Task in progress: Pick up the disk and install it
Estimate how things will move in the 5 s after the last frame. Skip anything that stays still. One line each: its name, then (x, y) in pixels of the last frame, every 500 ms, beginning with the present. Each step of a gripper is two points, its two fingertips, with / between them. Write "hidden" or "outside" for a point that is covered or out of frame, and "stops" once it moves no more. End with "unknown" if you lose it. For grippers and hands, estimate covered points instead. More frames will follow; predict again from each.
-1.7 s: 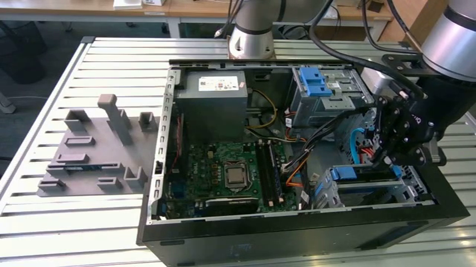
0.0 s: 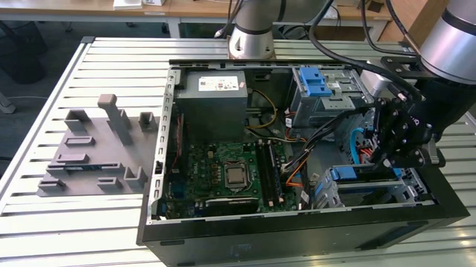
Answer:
gripper: (378, 164)/(380, 167) (377, 160)/(382, 170) (380, 156)/(386, 166) (381, 157)/(385, 165) (383, 160)/(383, 161) (383, 160)/(383, 161) (383, 160)/(384, 160) (383, 160)/(384, 160) (380, 160)/(380, 161) (380, 159)/(380, 159) (382, 155)/(382, 155)

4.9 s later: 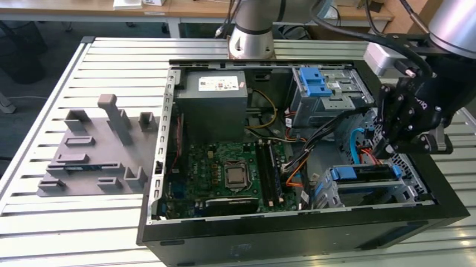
gripper: (382, 156)/(382, 156) (379, 155)/(379, 155) (376, 154)/(376, 154) (378, 150)/(378, 151) (381, 146)/(381, 147) (383, 143)/(383, 144) (383, 141)/(383, 142) (380, 137)/(380, 137) (376, 129)/(376, 130) stops

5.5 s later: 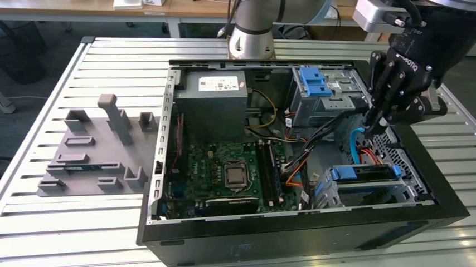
gripper: (371, 125)/(375, 132) (370, 124)/(376, 134) (369, 125)/(375, 135) (367, 126)/(373, 136) (366, 129)/(372, 139) (366, 133)/(369, 138) (365, 135)/(367, 137) (365, 135)/(366, 138) (366, 136)/(367, 139) stops

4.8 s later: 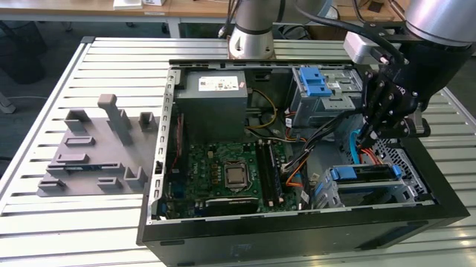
gripper: (366, 139)/(367, 142) (366, 139)/(367, 142) (365, 139)/(367, 142) (365, 140)/(367, 143) (365, 142)/(366, 145) (365, 144)/(367, 147) (367, 145)/(368, 148) (367, 149)/(369, 152) (368, 152)/(370, 155) stops

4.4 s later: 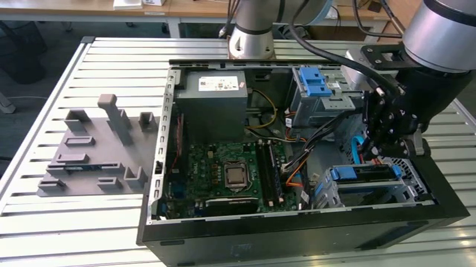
gripper: (368, 153)/(369, 156) (367, 154)/(369, 157) (368, 155)/(369, 159) (368, 157)/(370, 161) (368, 157)/(369, 160) (368, 157)/(369, 161) (369, 160)/(370, 164) stops

